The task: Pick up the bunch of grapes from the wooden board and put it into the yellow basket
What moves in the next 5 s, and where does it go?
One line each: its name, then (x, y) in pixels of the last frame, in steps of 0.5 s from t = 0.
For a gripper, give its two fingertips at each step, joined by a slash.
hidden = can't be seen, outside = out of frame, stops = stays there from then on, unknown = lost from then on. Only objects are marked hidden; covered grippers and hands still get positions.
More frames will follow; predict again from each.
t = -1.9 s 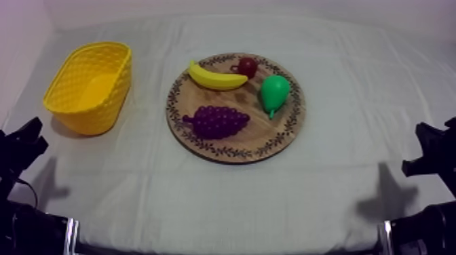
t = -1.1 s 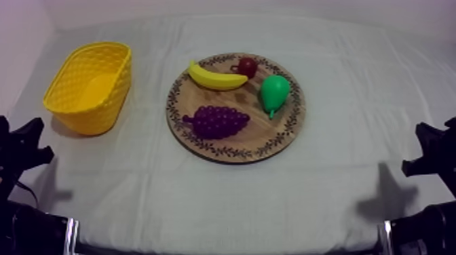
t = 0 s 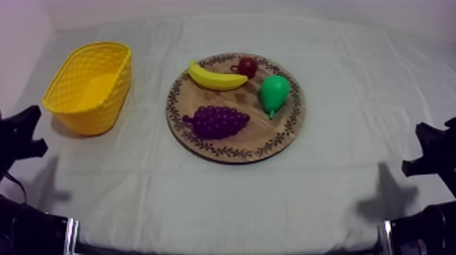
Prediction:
robot's left gripper: (39, 117)/(39, 117) (37, 78)/(37, 78) (66, 41)/(66, 41) (110, 51)/(110, 51) (155, 56)/(155, 56) (193, 66)/(193, 66) (191, 57)/(191, 57) (186, 53)/(186, 53) (182, 33)/(190, 88) (184, 53)/(191, 106) (197, 91)/(202, 139)

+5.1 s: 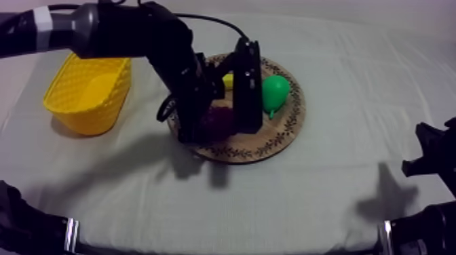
purple grape bunch: (217, 122) (217, 122) (217, 122) (217, 122) (217, 122) (211, 119) (209, 131) (189, 116) (139, 72) (93, 57) (84, 51)
robot's left gripper: (200, 96)/(205, 143) (209, 103)/(215, 147) (212, 104)/(221, 145) (212, 107)/(221, 141) (212, 110)/(219, 137) (205, 108)/(213, 136) (202, 105)/(211, 141) (188, 98)/(200, 144) (129, 53)/(147, 84) (68, 49)/(90, 66) (62, 38)/(86, 46)

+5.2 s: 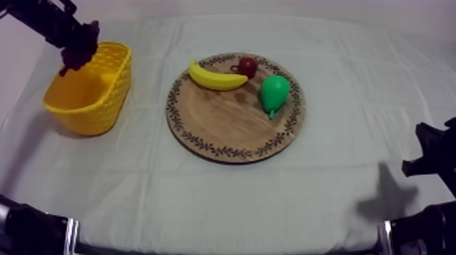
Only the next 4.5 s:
purple grape bunch: (80, 48) (93, 72) (96, 88) (98, 89) (99, 90) (99, 93) (94, 104) (89, 115) stops
yellow woven basket: (89, 88) (89, 88) (89, 88) (90, 89) (91, 90) (91, 93) (85, 103) (80, 113) stops
robot's left gripper: (71, 48)/(94, 55) (87, 76)/(108, 81) (85, 83)/(110, 89) (77, 77)/(110, 86) (70, 94)/(89, 99) (68, 117)/(68, 118) (57, 135)/(57, 136) (50, 146)/(50, 146) (38, 134)/(38, 134) (39, 133)/(39, 133)

